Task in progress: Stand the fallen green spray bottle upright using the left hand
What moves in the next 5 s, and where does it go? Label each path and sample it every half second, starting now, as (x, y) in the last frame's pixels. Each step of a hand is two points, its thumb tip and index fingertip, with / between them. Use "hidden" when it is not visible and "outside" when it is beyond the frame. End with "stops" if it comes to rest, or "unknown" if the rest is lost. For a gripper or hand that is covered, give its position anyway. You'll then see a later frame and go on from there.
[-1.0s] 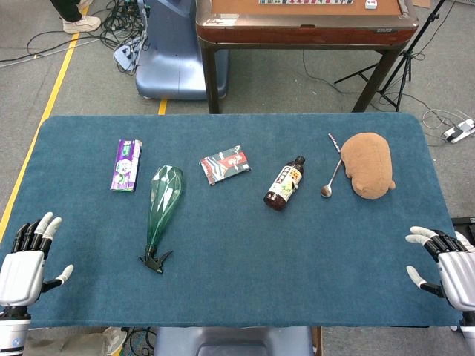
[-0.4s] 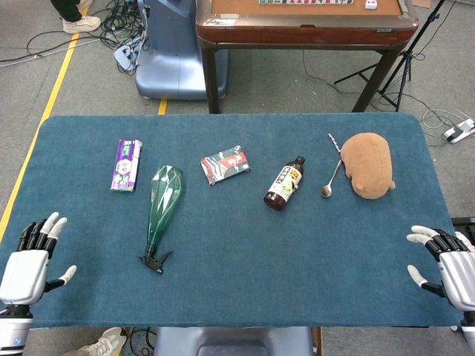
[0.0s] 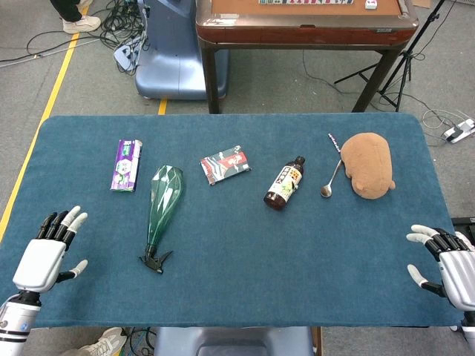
green spray bottle: (163, 212) (163, 212) (163, 212) (178, 216) (185, 220) (185, 220) (185, 220) (185, 220) (180, 219) (183, 223) (186, 219)
left robot hand: (86, 261)/(86, 214) (109, 262)/(114, 223) (136, 251)/(134, 217) (165, 261)/(164, 229) (175, 264)/(183, 234) (170, 254)/(193, 228) (186, 251)/(207, 237) (186, 249)/(206, 237) (180, 244)/(196, 237) (185, 243)/(200, 235) (189, 236)/(197, 213)
right robot hand: (408, 266)/(407, 237) (410, 266)/(408, 237) (412, 267)/(410, 238) (415, 268)/(414, 239) (416, 268)/(415, 239) (415, 268)/(414, 238) (415, 268)/(414, 239) (418, 269)/(417, 240) stops

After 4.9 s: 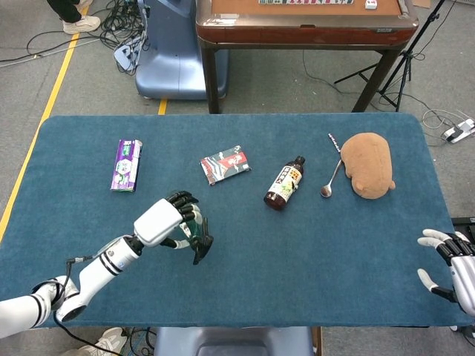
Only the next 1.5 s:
green spray bottle: (189, 222) (180, 208) (175, 204) (170, 202)
left robot hand: (190, 242)/(201, 220) (185, 219)/(185, 195) (179, 215)/(180, 187) (174, 215)/(173, 176)

